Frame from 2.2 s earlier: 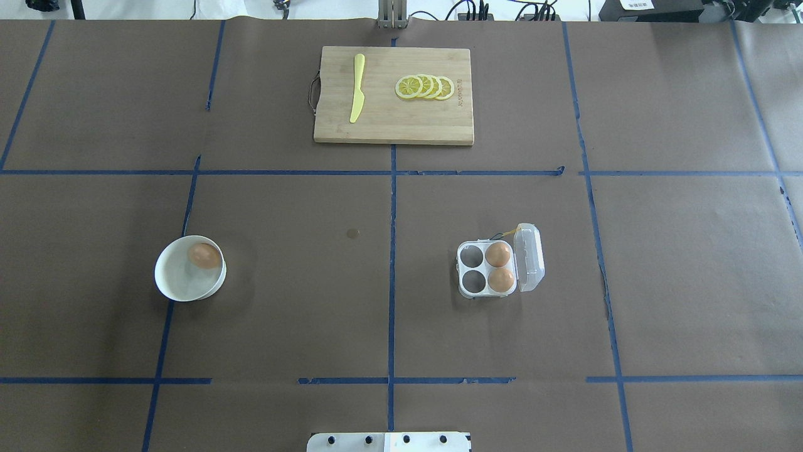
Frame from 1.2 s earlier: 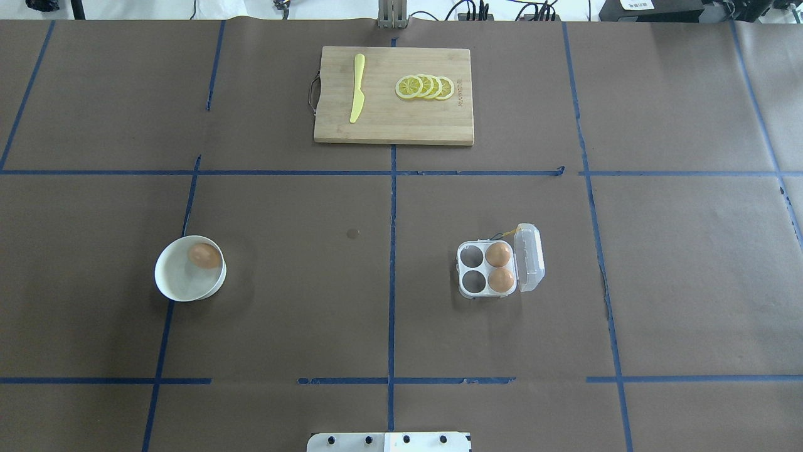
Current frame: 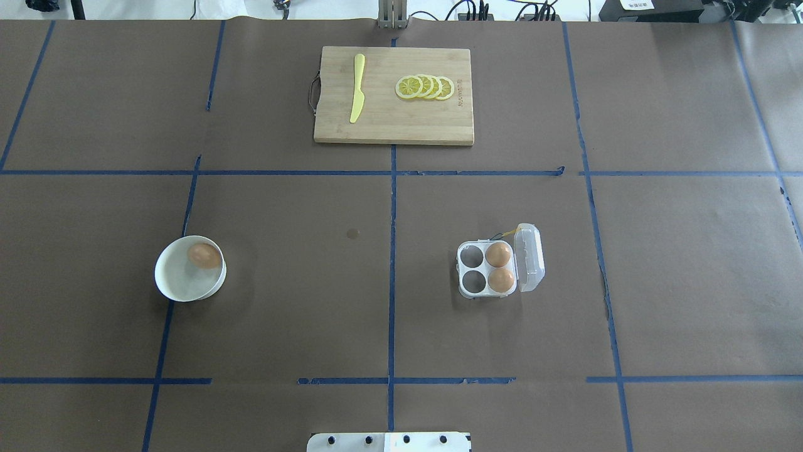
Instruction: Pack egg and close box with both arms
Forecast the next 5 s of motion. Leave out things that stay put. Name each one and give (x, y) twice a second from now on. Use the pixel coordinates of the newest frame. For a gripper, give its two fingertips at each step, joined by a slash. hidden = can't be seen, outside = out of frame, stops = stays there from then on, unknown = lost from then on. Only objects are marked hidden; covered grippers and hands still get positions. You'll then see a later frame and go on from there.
brown egg: (205, 256) (205, 256) (205, 256) (205, 256) (205, 257) (205, 258) (205, 262) (204, 265) (204, 264) (209, 246) (251, 213)
robot's left gripper: outside (76, 158)/(87, 197) (160, 204)/(172, 236) (191, 231)/(200, 260) (203, 239)/(211, 268) (205, 245)/(213, 273) (207, 251)/(215, 278) (210, 257)/(217, 281) (209, 257)/(216, 278) (206, 236)/(213, 258) (259, 200)/(269, 218)

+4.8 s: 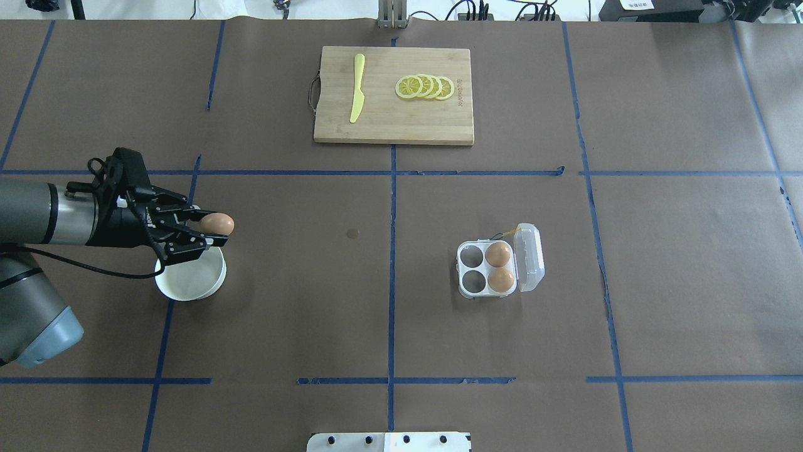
brown egg: (216, 225) (289, 200) (387, 209) (466, 249) (474, 261) (476, 271) (476, 277) stops
robot's left gripper: (220, 219)/(228, 241) (322, 193)/(335, 210) (415, 218)/(434, 233) (464, 244)/(485, 259) (471, 257)/(492, 271) (463, 255)/(496, 279) (446, 229)/(482, 256) (340, 175)/(371, 201) (158, 60)/(186, 99) outside outside
robot's right gripper: outside outside outside outside outside outside outside outside outside (776, 178)/outside (701, 201)/(731, 203)

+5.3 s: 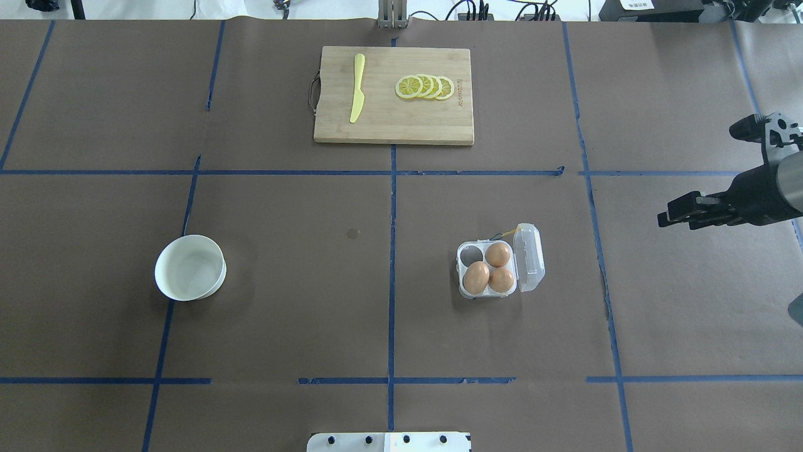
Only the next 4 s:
robot's right gripper: (667, 220)/(697, 222) (610, 252)/(632, 256) (530, 256)/(530, 256) (524, 240)/(524, 240) (615, 208)/(615, 208) (765, 201)/(799, 197) outside outside outside

